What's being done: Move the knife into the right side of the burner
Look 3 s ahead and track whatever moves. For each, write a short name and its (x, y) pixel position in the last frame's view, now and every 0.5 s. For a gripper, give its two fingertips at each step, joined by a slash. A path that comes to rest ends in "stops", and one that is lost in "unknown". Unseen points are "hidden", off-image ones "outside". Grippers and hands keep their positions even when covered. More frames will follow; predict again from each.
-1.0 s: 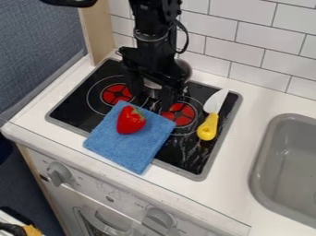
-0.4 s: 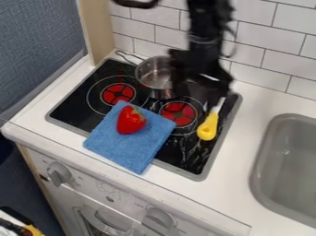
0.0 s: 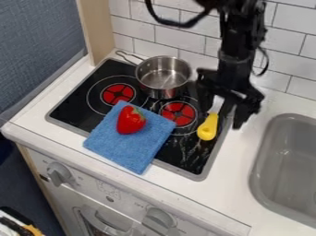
toy knife with yellow handle: (212, 115) (213, 115) (197, 108) (148, 94) (98, 102) (96, 102) (94, 102)
black robot gripper: (204, 113)/(237, 129) (197, 125)/(223, 139) (184, 118)/(201, 127) (134, 102)/(151, 110) (81, 110)/(96, 120) (79, 108)/(94, 117) (77, 105)/(92, 114)

